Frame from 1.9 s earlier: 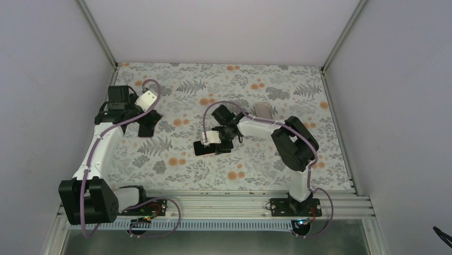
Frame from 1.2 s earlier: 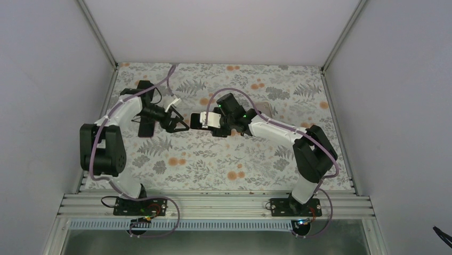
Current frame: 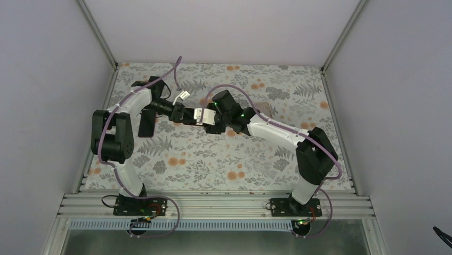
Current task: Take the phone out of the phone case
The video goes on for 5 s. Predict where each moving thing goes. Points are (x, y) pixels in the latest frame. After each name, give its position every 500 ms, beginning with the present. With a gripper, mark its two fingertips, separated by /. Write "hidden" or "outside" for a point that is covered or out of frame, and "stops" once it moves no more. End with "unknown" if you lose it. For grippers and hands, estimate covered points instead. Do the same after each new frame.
black smartphone: (198, 118) (197, 121) (198, 125) (200, 130) (200, 131) (200, 130) (200, 129) (200, 128) (200, 127) (204, 139) (207, 139)
pink phone case: (198, 118) (197, 120) (198, 124) (200, 129) (200, 131) (200, 129) (200, 128) (200, 127) (200, 126) (204, 138) (207, 139)
robot's left gripper: (194, 117)/(196, 120) (196, 120)/(196, 121) (188, 119)/(189, 120) (192, 127)/(192, 129) (192, 130)/(192, 132) (192, 128)/(192, 130) (194, 127)/(194, 129) (194, 126)/(194, 128) (194, 127)/(194, 129) (198, 142)/(197, 145) (198, 137)/(198, 139)
robot's right gripper: (205, 127)/(206, 110) (203, 132)/(204, 109) (220, 135)/(219, 113) (219, 136)/(216, 116) (221, 138)/(217, 120) (222, 140)/(217, 123) (221, 139)/(216, 122) (219, 136)/(215, 120) (220, 136)/(216, 121) (226, 116)/(226, 101) (232, 134)/(232, 116)

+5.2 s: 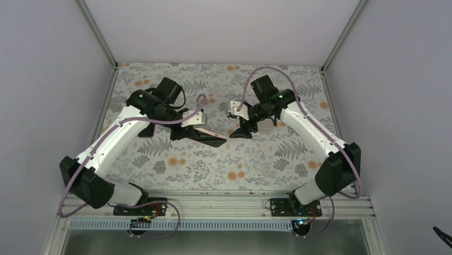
black smartphone: (207, 137) (208, 134) (208, 133) (207, 131) (207, 127) (206, 123) (207, 122) (206, 123) (203, 122) (203, 115) (203, 85)
pink phone case: (207, 136) (208, 133) (208, 133) (207, 130) (207, 126) (206, 122) (207, 121) (206, 122) (203, 121) (203, 114) (204, 85)
robot's left gripper: (199, 135)/(199, 137) (199, 132)/(199, 134) (199, 132)/(199, 134) (199, 131)/(198, 133) (198, 127)/(198, 129) (197, 119)/(198, 122) (199, 117)/(199, 119) (198, 120)/(198, 122) (194, 118)/(195, 122) (188, 83)/(199, 110) (185, 62)/(202, 86)
robot's right gripper: (231, 136)/(229, 117) (229, 137)/(228, 118) (228, 136)/(227, 118) (227, 134)/(226, 118) (225, 125)/(227, 109) (219, 120)/(219, 103) (214, 121)/(210, 107) (208, 125)/(204, 115) (204, 124)/(204, 123) (206, 120)/(206, 118) (206, 83)/(207, 82)

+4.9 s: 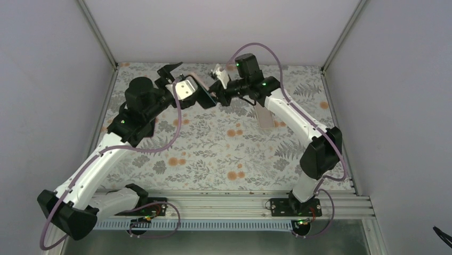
black smartphone: (202, 92) (206, 58) (207, 56) (207, 54) (207, 53) (207, 51) (207, 52) (208, 52) (208, 50) (214, 47) (217, 47)
pink phone case: (203, 92) (208, 57) (208, 55) (209, 54) (209, 52) (208, 51) (209, 52) (210, 52) (210, 50) (216, 47) (219, 47)
robot's left gripper: (182, 63)/(199, 88) (198, 67)/(214, 90) (201, 66)/(218, 86) (200, 64)/(219, 83) (197, 61)/(216, 76) (196, 63)/(214, 75) (196, 63)/(216, 76) (199, 61)/(218, 73) (202, 62)/(214, 67) (209, 59)/(216, 62) (216, 60)/(218, 61)
robot's right gripper: (204, 95)/(205, 94) (211, 64)/(212, 63) (212, 63)/(214, 62) (212, 62)/(213, 61) (212, 61)/(213, 60) (211, 60)/(213, 59) (211, 60)/(213, 59) (212, 61)/(213, 61) (212, 58)/(213, 57) (216, 55)/(217, 55) (220, 55)/(221, 54)

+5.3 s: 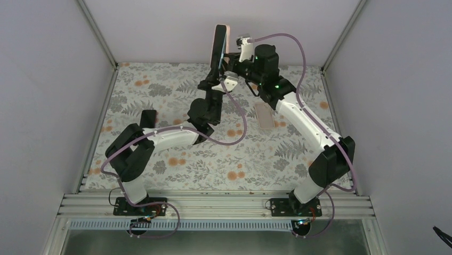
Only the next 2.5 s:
black smartphone: (218, 46) (208, 68) (191, 98) (189, 118) (193, 123) (196, 124)
pink phone case: (221, 46) (235, 63) (254, 86) (247, 134) (246, 145) (246, 146)
robot's left gripper: (216, 61)/(218, 62) (200, 70)/(202, 71) (188, 104)/(188, 105) (187, 123)/(187, 124) (191, 132)/(191, 136) (207, 138)/(205, 159)
robot's right gripper: (221, 55)/(222, 55) (250, 58)/(252, 58) (259, 90)/(261, 89) (250, 142)/(251, 142) (250, 152)/(252, 150) (256, 157)/(267, 144)

